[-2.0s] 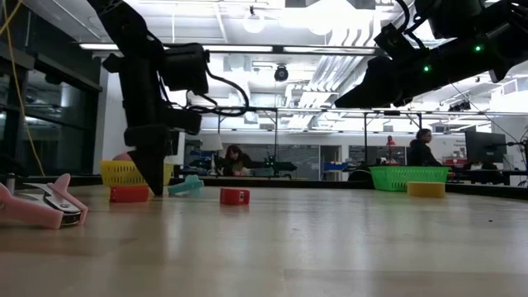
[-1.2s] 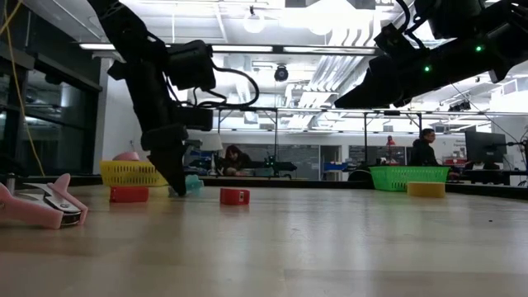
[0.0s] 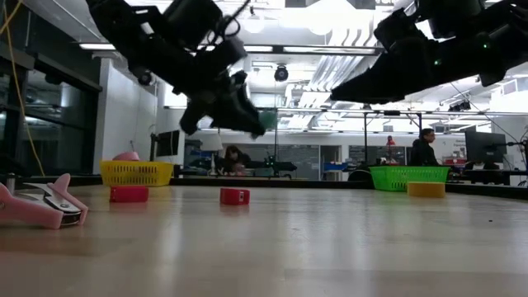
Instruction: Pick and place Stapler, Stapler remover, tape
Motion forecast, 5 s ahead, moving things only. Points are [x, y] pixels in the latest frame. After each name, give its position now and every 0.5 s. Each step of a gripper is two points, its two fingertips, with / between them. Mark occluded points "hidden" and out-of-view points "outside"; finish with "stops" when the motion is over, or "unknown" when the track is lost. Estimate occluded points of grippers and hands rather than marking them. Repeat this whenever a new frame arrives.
teal staple remover: [263, 120] [266, 118] [268, 117] [268, 116] [289, 114] [325, 110] hidden hidden hidden hidden hidden
robot's left gripper: [268, 125]/[265, 129] [273, 116]/[271, 121] [271, 120]/[268, 125] [270, 121]/[268, 126] [272, 119]/[267, 127] [261, 130]/[254, 144] [261, 131]/[254, 144] [259, 132]/[252, 146] [256, 137]/[248, 151] stops
robot's right gripper: [332, 93]/[330, 97] [283, 108]/[288, 99] [271, 113]/[278, 102] [272, 111]/[274, 107] [272, 111]/[275, 108] [301, 108]/[302, 107] [438, 77]/[433, 85] outside outside outside outside

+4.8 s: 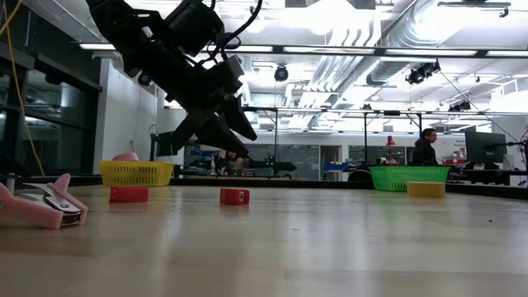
yellowish tape roll: [426, 189] [426, 189] [426, 189] [426, 189] [426, 189] [426, 189] [426, 189] [424, 189] [422, 189] [408, 179] [344, 130]
robot's left gripper: [254, 138]/[247, 152] [253, 140]/[245, 153] [253, 140]/[245, 154] [253, 140]/[245, 154] [253, 140]/[244, 154] [253, 140]/[244, 154] [253, 141]/[244, 154] [252, 141]/[244, 155] [252, 141]/[244, 155] [253, 141]/[244, 155] [261, 131]/[254, 145]
robot's right gripper: outside outside outside outside outside [451, 151]/[464, 146] [425, 174]/[436, 168] [415, 198]/[427, 191] [414, 197]/[421, 194] [405, 195]/[406, 194] [328, 148]/[328, 148]

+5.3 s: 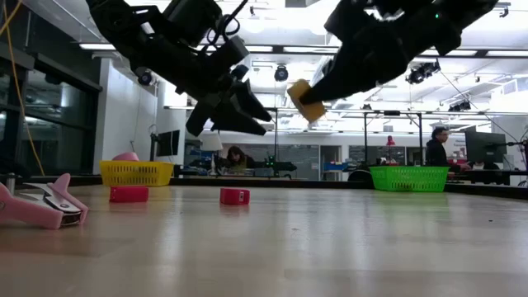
yellowish tape roll: [306, 101] [302, 81] [297, 64] [292, 62] [289, 72] [259, 100] [214, 129] [181, 146] [169, 153] [160, 151] [151, 152]
yellow plastic basket: [136, 173] [136, 173] [136, 173] [136, 173] [136, 173] [136, 173] [136, 173] [134, 173] [126, 172] stops
pink stapler: [126, 162] [126, 162] [126, 162] [126, 162] [126, 162] [126, 162] [126, 162] [124, 162] [116, 162] stops
robot's left gripper: [270, 118]/[265, 131] [289, 81]/[286, 90] [295, 55]/[292, 62] [296, 44]/[295, 47] [294, 58]/[294, 59] [263, 103]/[263, 105] [201, 120]/[203, 122] [174, 142]/[175, 143] [162, 144]/[164, 146] [156, 138]/[158, 140] [142, 144]/[143, 146]
robot's right gripper: [300, 101]/[299, 101] [296, 79]/[295, 80] [290, 64]/[289, 65] [287, 53]/[286, 54] [288, 58]/[286, 62] [303, 69]/[308, 72] [307, 76]/[313, 79] [308, 78]/[314, 80] stops

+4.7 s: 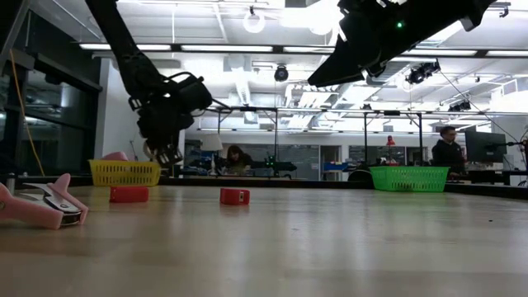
yellowish tape roll: [157, 150] [147, 153] [145, 155] [146, 155] [147, 155] [148, 156] [145, 153] [145, 153] hidden hidden hidden
robot's left gripper: [151, 137]/[152, 140] [140, 145]/[142, 149] [136, 140]/[138, 146] [137, 142]/[139, 149] [141, 151]/[144, 157] [146, 158]/[149, 164] [147, 154]/[150, 159] [147, 155]/[150, 160] [146, 154]/[150, 161] [143, 156]/[146, 163] [141, 158]/[141, 159]

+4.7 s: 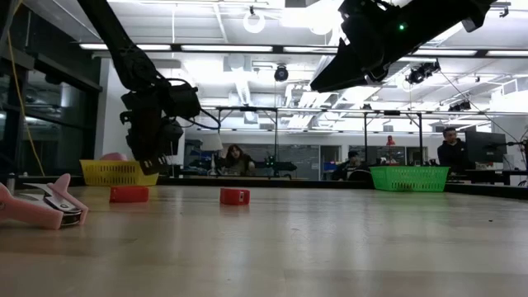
small red stapler: [129, 194] [129, 194] [129, 194] [129, 194] [129, 194] [129, 194] [129, 194] [129, 194] [129, 194] [129, 194] [146, 186]
robot's left gripper: [141, 160]/[142, 161] [143, 150]/[143, 151] [149, 151]/[149, 152] [153, 153]/[152, 153] [166, 137]/[165, 137] [139, 161]/[125, 161] [129, 165]/[123, 166] [127, 172]/[125, 173] [127, 193]/[123, 197] [126, 201]/[123, 204] [134, 200]/[131, 202]
robot's right gripper: [312, 87]/[318, 89] [312, 87]/[318, 89] [312, 87]/[317, 90] [315, 93]/[320, 95] [322, 102]/[325, 105] [324, 105]/[326, 107] [326, 106]/[327, 109] stops

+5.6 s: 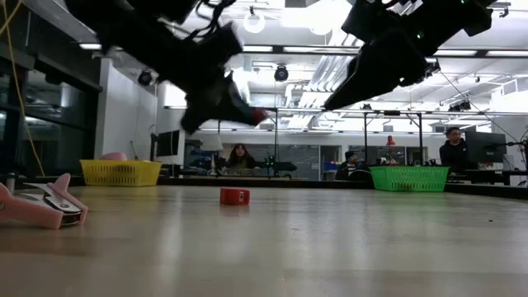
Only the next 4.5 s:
small red stapler: [255, 116] [275, 103] [275, 105] [274, 106] [274, 106] [273, 106] [272, 108] [272, 110] hidden hidden
robot's left gripper: [258, 116]/[258, 119] [275, 105]/[275, 109] [274, 108]/[274, 112] [274, 108]/[274, 112] [274, 108]/[274, 112] [274, 108]/[274, 112] [274, 108]/[274, 114] [274, 109]/[273, 116] [273, 112]/[272, 116] [277, 108]/[276, 112]
robot's right gripper: [327, 107]/[325, 107] [307, 93]/[305, 86] [279, 109]/[281, 97] [275, 109]/[278, 97] [276, 106]/[278, 100] [277, 105]/[277, 101] [277, 104]/[277, 101] [277, 106]/[278, 104] [276, 105]/[276, 103] [272, 109]/[273, 100]

